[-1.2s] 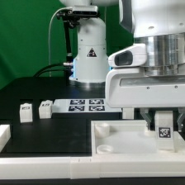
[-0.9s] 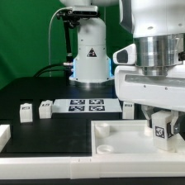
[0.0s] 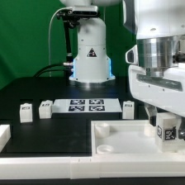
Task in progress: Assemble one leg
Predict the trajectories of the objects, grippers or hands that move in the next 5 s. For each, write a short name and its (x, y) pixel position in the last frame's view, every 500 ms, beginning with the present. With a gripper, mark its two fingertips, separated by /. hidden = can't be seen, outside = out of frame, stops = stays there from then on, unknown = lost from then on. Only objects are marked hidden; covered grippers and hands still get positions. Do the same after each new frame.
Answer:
gripper: (157, 126)/(178, 135) (151, 129)/outside (151, 130)/outside (160, 130)/(176, 130) (160, 129)/(175, 131) (165, 128)/(174, 132) (171, 128)/(173, 133) (163, 126)/(182, 135) (155, 129)/outside (153, 130)/outside (158, 130)/(183, 130)

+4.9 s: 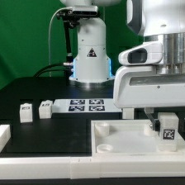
white table leg with tags: (168, 133) (168, 133) (166, 133) (166, 133) (167, 133) (168, 133) (168, 133) (168, 133) (167, 133) (163, 133) (151, 132)
white square tabletop: (136, 140) (136, 140) (136, 140) (136, 140) (136, 140) (136, 140) (136, 140) (136, 140) (136, 140) (133, 140) (125, 138)
gripper: (158, 130)/(183, 129) (161, 130)/(177, 130) (159, 130)/(174, 132) (162, 128)/(171, 132) (164, 128)/(170, 133) (153, 128)/(182, 134) (151, 130)/outside (150, 131)/outside (160, 131)/(175, 130) (159, 130)/(175, 130) (143, 128)/(157, 132)

